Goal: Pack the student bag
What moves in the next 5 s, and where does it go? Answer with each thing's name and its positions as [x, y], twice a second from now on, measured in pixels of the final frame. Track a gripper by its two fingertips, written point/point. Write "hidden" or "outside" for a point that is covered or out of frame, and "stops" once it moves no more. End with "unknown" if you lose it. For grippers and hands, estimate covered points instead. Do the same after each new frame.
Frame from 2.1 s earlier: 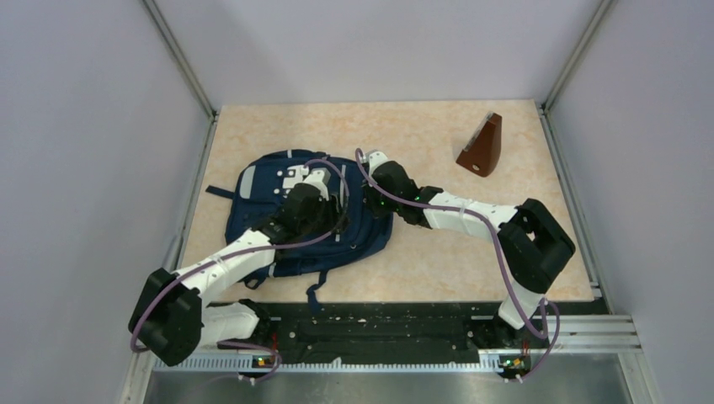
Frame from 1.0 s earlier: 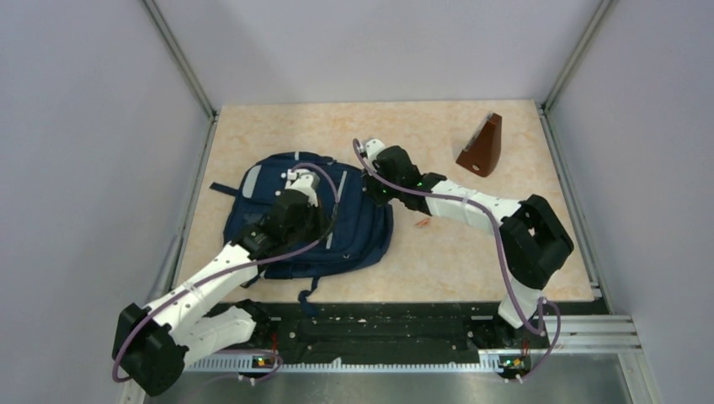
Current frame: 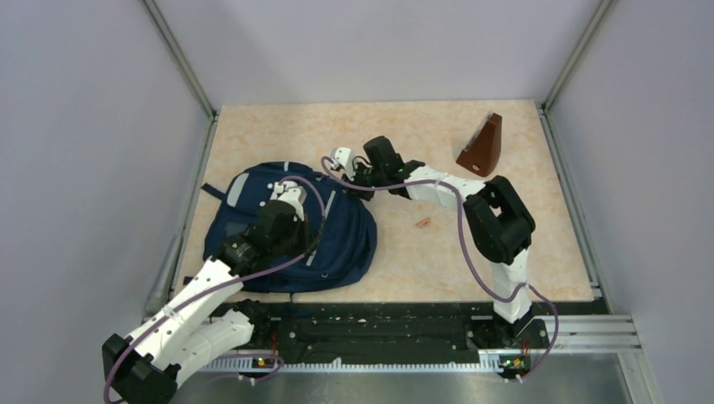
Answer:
navy blue backpack: [290, 229] [289, 233] [290, 240] [287, 248] [289, 248] [288, 249] [288, 249] [288, 249] [288, 248] [292, 238] [324, 211]
robot's left gripper: [317, 246]/[317, 246] [327, 250]/[327, 250] [331, 249]/[331, 249] [333, 248]/[333, 248] [323, 239]/[341, 243] [301, 204]/[324, 203] [297, 199]/[320, 200] [293, 197]/[317, 198] [292, 198]/[316, 199] [297, 190]/[320, 195] [291, 179]/[313, 190]
robot's right gripper: [348, 193]/[348, 192] [338, 185]/[338, 185] [330, 185]/[330, 185] [317, 189]/[317, 188] [339, 158]/[349, 147] [361, 195]/[374, 191] [339, 219]/[351, 216] [347, 217]/[365, 212] [357, 238]/[375, 232] [355, 199]/[355, 199] [354, 152]/[354, 151]

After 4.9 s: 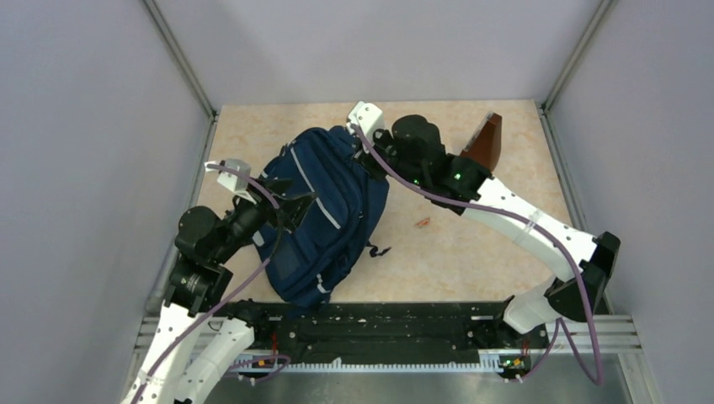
navy blue backpack: [321, 213] [341, 200] [363, 172] [364, 170] [364, 169] [363, 168] [363, 167] [363, 167] [364, 167] [365, 168] [373, 170]
robot's left gripper: [293, 180]/[315, 191] [294, 201]/[314, 209] [304, 199]/[318, 207] [323, 202]/[332, 210] [322, 184]/[333, 191] [324, 171]/[333, 175] [326, 169]/[331, 171] [338, 168]/[338, 168] [346, 170]/[346, 170] [330, 181]/[336, 182] [333, 185]/[341, 187]
robot's right gripper: [353, 153]/[353, 153] [362, 129]/[363, 128] [357, 109]/[358, 108] [359, 103]/[360, 102] [358, 103]/[359, 102] [355, 101]/[356, 100] [355, 100]/[356, 100] [357, 100]/[357, 99] [356, 100]/[357, 99] [360, 106]/[368, 97] [364, 93]/[394, 63]

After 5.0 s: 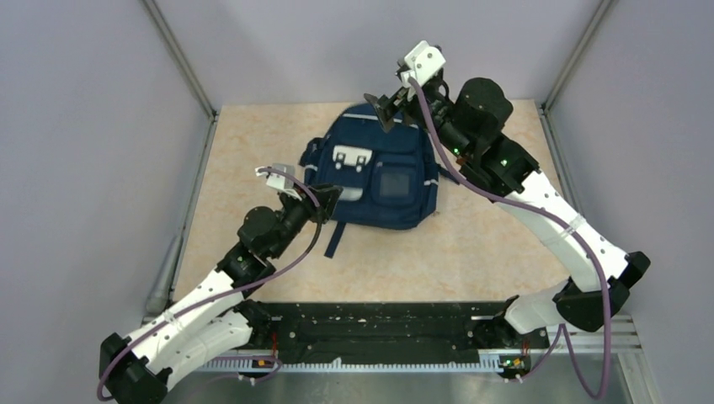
navy blue backpack: [374, 170] [375, 163] [375, 163] [375, 163] [371, 165] [366, 173] [363, 191] [360, 210] [360, 214] [357, 213] [336, 200]
robot's left gripper: [333, 185]/[341, 187] [317, 178]/[340, 177] [320, 158]/[339, 152] [324, 156]/[343, 150] [305, 154]/[327, 149] [291, 167]/[315, 164] [288, 170]/[312, 172] [263, 178]/[292, 177] [277, 181]/[295, 179] [297, 180]/[297, 180] [282, 170]/[282, 170]
robot's right gripper: [365, 92]/[396, 62] [394, 109]/[428, 93] [410, 122]/[437, 126] [402, 122]/[418, 126] [402, 120]/[403, 120] [383, 129]/[384, 129] [375, 154]/[375, 153] [375, 155]/[375, 154] [374, 155]/[375, 154] [375, 154]/[375, 153] [368, 147]/[369, 146]

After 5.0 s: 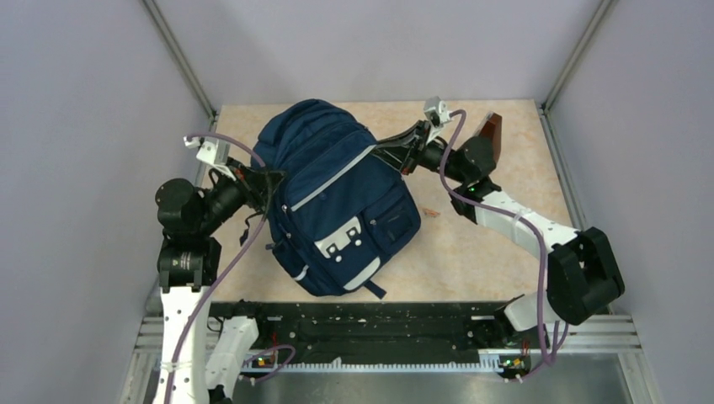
navy blue backpack: [334, 199] [336, 202] [334, 203] [334, 203] [333, 205] [332, 205] [331, 205] [330, 206] [328, 210] [325, 214] [322, 218]
robot's left gripper: [283, 169]/[283, 169] [300, 176]/[300, 176] [299, 177]/[299, 177] [299, 178]/[299, 178] [299, 179]/[299, 179] [299, 179]/[299, 179] [298, 179]/[298, 179] [297, 180]/[297, 180] [297, 181]/[297, 181] [297, 181]/[297, 181] [271, 189]/[271, 189]
robot's right gripper: [369, 146]/[369, 145] [386, 170]/[399, 158] [380, 202]/[393, 188] [332, 216]/[341, 204] [323, 206]/[332, 196] [330, 196]/[331, 195] [336, 193]/[337, 192] [349, 182]/[350, 182] [373, 157]/[374, 156] [366, 160]/[377, 154] [381, 188]/[405, 183]

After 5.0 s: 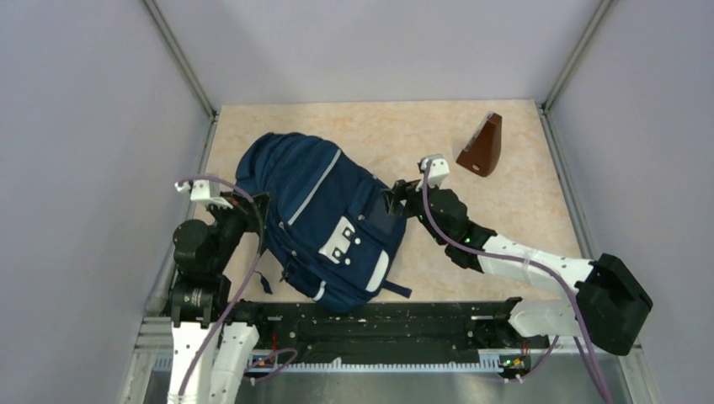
navy blue backpack: [321, 219] [323, 235] [320, 240] stops
robot's left gripper: [269, 192]/[269, 192] [244, 222]/[264, 211] [240, 202]/[264, 195] [264, 208]/[293, 209] [248, 213]/[280, 215] [253, 217]/[270, 214] [263, 216]/[263, 216] [265, 215]/[265, 215] [268, 215]/[268, 215] stops
robot's right gripper: [383, 189]/[407, 184] [417, 200]/[444, 200] [415, 205]/[442, 204] [412, 206]/[438, 204] [412, 207]/[438, 205] [412, 208]/[438, 205] [412, 209]/[437, 206] [425, 211]/[452, 213] [390, 205]/[415, 200] [310, 234]/[325, 212] [288, 234]/[298, 213]

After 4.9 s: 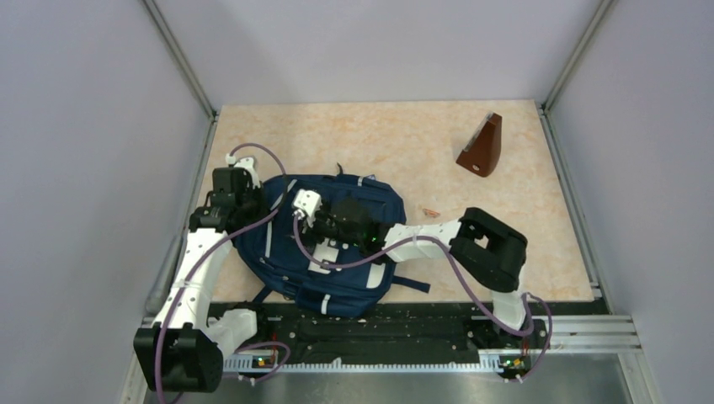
navy blue backpack: [321, 242] [321, 242] [321, 242] [321, 242] [323, 242] [328, 243] [332, 244] stops
robot's left gripper: [271, 215]/[271, 215] [271, 215]/[271, 215] [270, 214]/[270, 214] [271, 214]/[271, 214] [272, 212]/[272, 212] [282, 208]/[282, 208] [286, 218]/[286, 218] [282, 219]/[282, 219] stops
robot's right gripper: [287, 234]/[298, 211] [297, 216]/[297, 216] [286, 202]/[301, 190] [280, 209]/[300, 201] [296, 207]/[302, 205] [306, 196]/[307, 196] [298, 204]/[313, 195] [384, 180]/[409, 178] [432, 204]/[447, 215] [434, 215]/[439, 224] [431, 216]/[434, 224]

